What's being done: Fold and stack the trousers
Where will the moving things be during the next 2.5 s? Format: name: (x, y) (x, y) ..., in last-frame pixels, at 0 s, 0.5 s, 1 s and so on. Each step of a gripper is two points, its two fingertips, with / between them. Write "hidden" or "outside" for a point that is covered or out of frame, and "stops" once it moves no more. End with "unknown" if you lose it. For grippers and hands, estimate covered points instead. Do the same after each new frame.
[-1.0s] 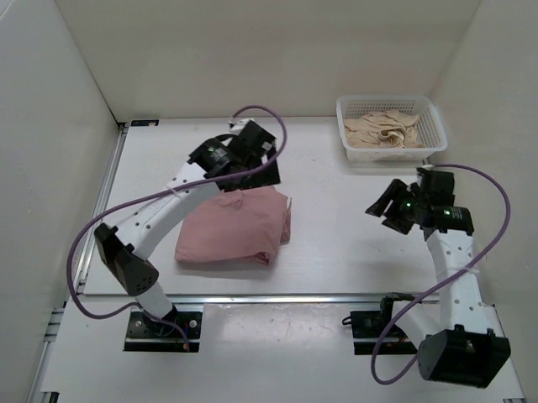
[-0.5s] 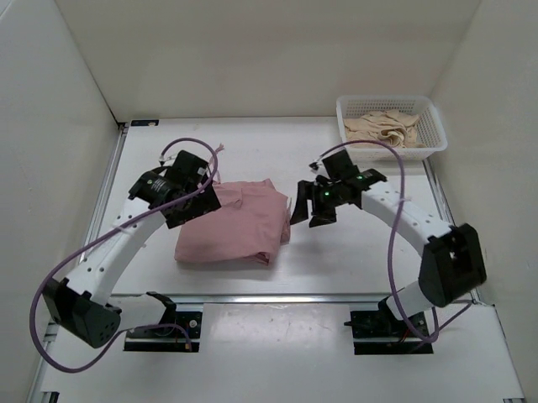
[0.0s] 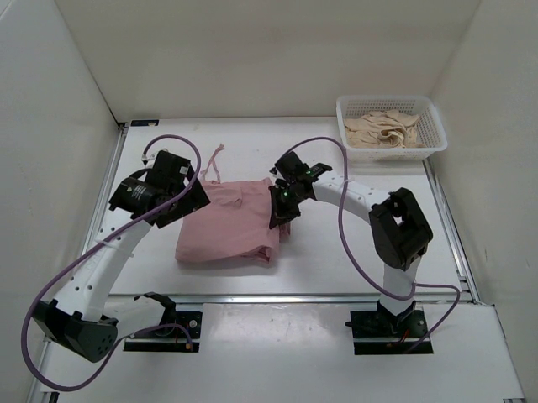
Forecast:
pink trousers: (235, 222) (240, 209) (245, 212) stops
robot's left gripper: (175, 217)/(203, 203) (170, 214)/(198, 199) (188, 221)/(213, 210) (203, 244)/(217, 238) (204, 186)/(218, 180) (206, 196)/(223, 191)
robot's right gripper: (270, 226)/(270, 226) (267, 187)/(267, 187) (282, 192)/(297, 192) (295, 235)/(295, 235) (285, 184)/(285, 184) (287, 199)/(293, 198)

